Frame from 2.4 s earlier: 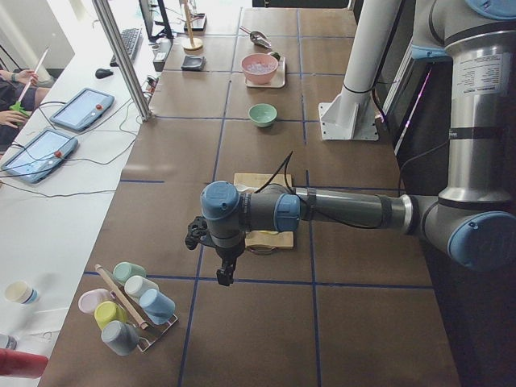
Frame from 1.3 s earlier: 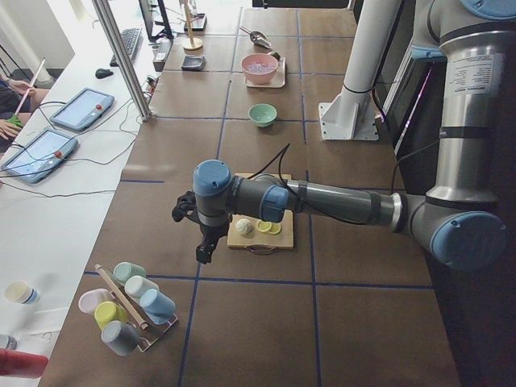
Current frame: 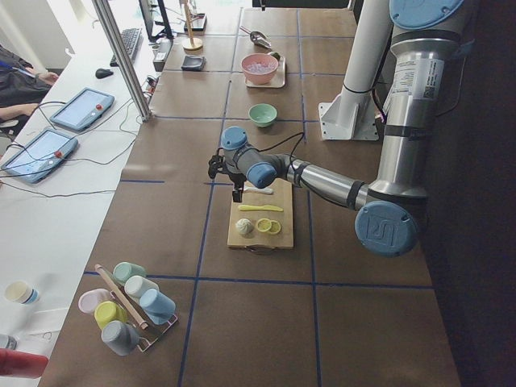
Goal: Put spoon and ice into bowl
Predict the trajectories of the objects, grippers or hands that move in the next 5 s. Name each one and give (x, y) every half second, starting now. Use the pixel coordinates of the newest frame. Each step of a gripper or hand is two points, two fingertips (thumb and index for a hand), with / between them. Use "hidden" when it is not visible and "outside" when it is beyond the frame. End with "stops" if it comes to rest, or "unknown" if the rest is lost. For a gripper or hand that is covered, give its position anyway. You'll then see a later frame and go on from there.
white plastic spoon: (253, 189) (253, 189) (253, 189) (253, 189) (253, 188) (254, 186) (256, 174) (263, 147) (269, 120) (270, 111) (270, 114)
human hand on the right: (53, 76)/(56, 80) (45, 78)/(49, 83) (39, 80)/(44, 85) stops
robot's left gripper: (240, 202)/(244, 183) (250, 197)/(254, 179) (253, 197)/(257, 180) (254, 196)/(257, 185) (255, 192)/(256, 188) (255, 191)/(256, 188) (256, 182)/(256, 179) (253, 156)/(254, 153) (267, 120)/(267, 117) (275, 110)/(275, 107) (274, 113)/(274, 110)

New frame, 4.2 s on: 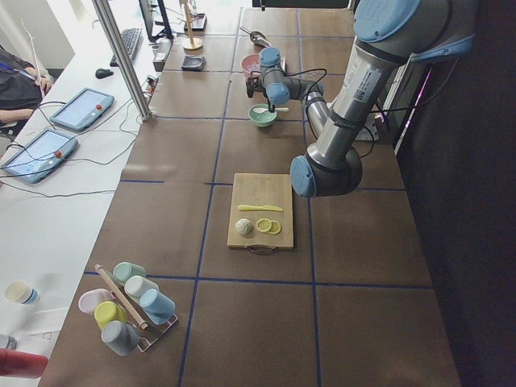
robot's left gripper: (273, 113)/(273, 110) (274, 112)/(274, 109) (273, 116)/(274, 108) (263, 126)/(265, 111) (233, 160)/(239, 143) (216, 211)/(226, 190) (227, 254)/(236, 228) (239, 274)/(245, 246) (240, 275)/(245, 247) (240, 273)/(246, 245) (241, 269)/(246, 241)
robot's right gripper: (264, 11)/(262, 4) (264, 11)/(262, 4) (264, 11)/(263, 4) (264, 11)/(263, 4) (262, 10)/(261, 4) (257, 10)/(256, 4) (256, 18)/(254, 12) (254, 40)/(251, 33) (258, 61)/(255, 52) (258, 66)/(256, 56) (257, 71)/(254, 62)

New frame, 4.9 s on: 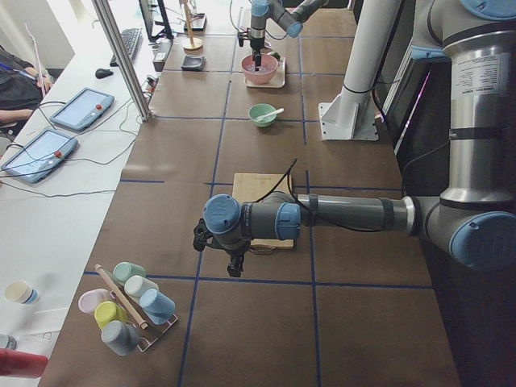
clear ice cube: (260, 69) (260, 69) (260, 69) (258, 68) (256, 67) (257, 78) (259, 100) (261, 110) (261, 112) (261, 115) (262, 119)
robot's right gripper: (257, 71)/(254, 61) (258, 71)/(256, 63) (260, 70)/(258, 63) (259, 69)/(259, 67) (258, 69)/(258, 66) (254, 75)/(254, 73) (258, 103)/(260, 100) (261, 113)/(263, 110) (261, 114)/(263, 111) (261, 115)/(263, 109) (255, 111)/(259, 101)

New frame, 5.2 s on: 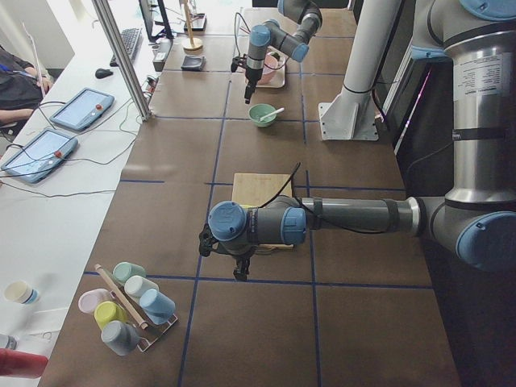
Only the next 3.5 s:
robot's left gripper: (246, 272)/(251, 244) (244, 278)/(249, 249) (239, 281)/(245, 252) (238, 285)/(245, 255) (240, 287)/(246, 257) (240, 287)/(246, 257) (243, 288)/(249, 258) (245, 289)/(250, 259)
robot's right gripper: (248, 104)/(252, 93) (233, 73)/(236, 63) (230, 42)/(230, 34) (235, 20)/(233, 12) (254, 8)/(251, 1) (268, 6)/outside stops

